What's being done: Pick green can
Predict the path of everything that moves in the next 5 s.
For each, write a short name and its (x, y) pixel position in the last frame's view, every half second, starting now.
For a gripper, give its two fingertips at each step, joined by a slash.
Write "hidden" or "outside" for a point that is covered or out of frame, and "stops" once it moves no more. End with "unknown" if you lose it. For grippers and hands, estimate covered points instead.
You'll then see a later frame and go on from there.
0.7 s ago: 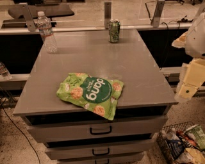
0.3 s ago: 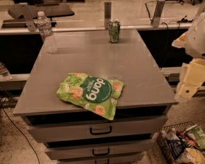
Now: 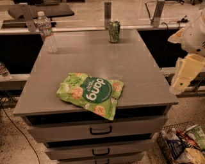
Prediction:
robot gripper: (175, 92)/(169, 40) (148, 82)/(149, 38) (130, 70)/(137, 31) (128, 67)/(137, 30) (125, 61)/(137, 28) (122, 54)/(137, 25) (119, 46)/(137, 22) (112, 43)/(133, 21) (107, 40)/(127, 21) (104, 37)/(122, 21) (105, 34)/(119, 22)

